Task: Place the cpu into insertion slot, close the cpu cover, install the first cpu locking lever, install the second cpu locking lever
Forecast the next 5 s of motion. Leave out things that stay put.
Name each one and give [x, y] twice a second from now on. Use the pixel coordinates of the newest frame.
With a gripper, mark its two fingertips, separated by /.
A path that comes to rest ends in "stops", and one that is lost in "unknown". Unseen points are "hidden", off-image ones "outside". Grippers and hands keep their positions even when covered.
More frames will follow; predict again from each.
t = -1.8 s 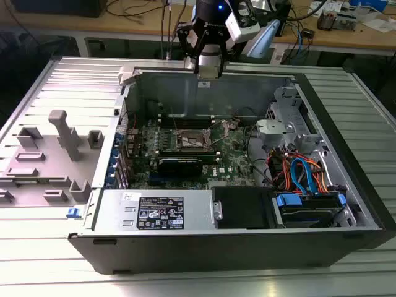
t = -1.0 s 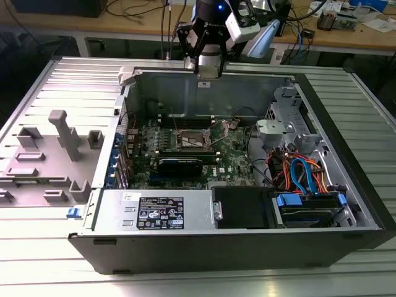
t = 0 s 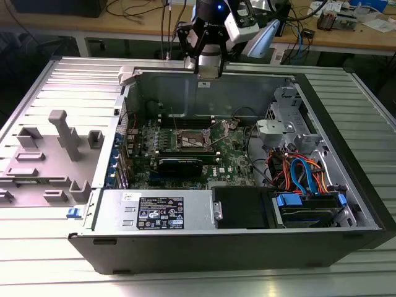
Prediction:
silver CPU chip: [208, 72] [208, 74] [208, 76] [208, 78] [209, 80] [209, 81] [209, 82] stops
gripper: [218, 74]/[198, 72] [218, 75]/[198, 72] [219, 76]/[198, 74] [219, 80]/[199, 78] [219, 83]/[199, 80] [219, 85]/[199, 81] stops

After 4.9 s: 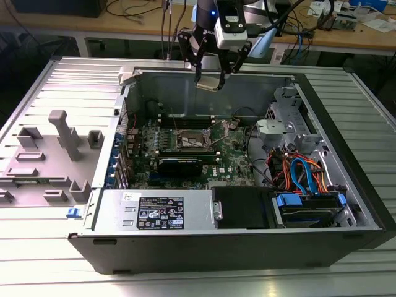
gripper: [219, 87]/[199, 82] [219, 88]/[199, 82] [218, 90]/[200, 84] [218, 91]/[200, 84] [218, 91]/[200, 84] [218, 91]/[200, 84] [218, 92]/[200, 84] [217, 93]/[200, 85] [217, 94]/[201, 85] [216, 96]/[201, 86] [215, 97]/[202, 87]

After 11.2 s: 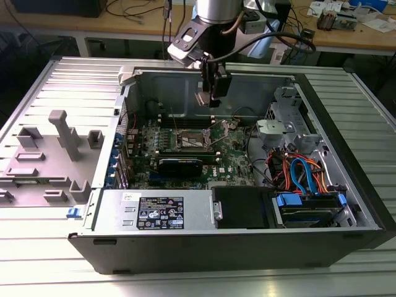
silver CPU chip: [205, 98] [205, 102] [204, 105] [204, 107] [204, 108] [204, 108] [204, 111] [203, 114] [202, 117] [199, 119] [197, 121]
gripper: [213, 106]/[207, 94] [212, 110]/[206, 98] [212, 112]/[207, 100] [211, 114]/[207, 102] [210, 117]/[207, 105] [210, 117]/[207, 105] [209, 119]/[207, 107] [208, 122]/[206, 110] [207, 125]/[205, 113] [203, 127]/[202, 115] [201, 130]/[200, 117]

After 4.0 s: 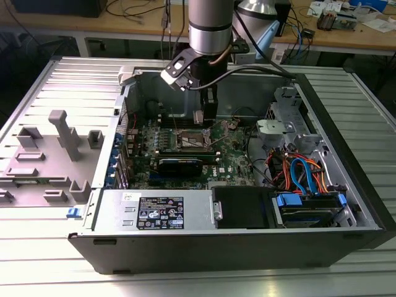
silver CPU chip: [202, 117] [199, 119] [197, 121] [197, 121] [197, 121] [197, 122] [196, 125] [195, 128] [194, 131] stops
gripper: [207, 125]/[205, 113] [203, 127]/[202, 115] [201, 130]/[200, 117] [201, 130]/[200, 117] [201, 130]/[200, 117] [201, 130]/[200, 118] [200, 133]/[199, 121] [197, 135]/[196, 123] [197, 139]/[196, 126] [196, 141]/[195, 129] [196, 142]/[195, 129]

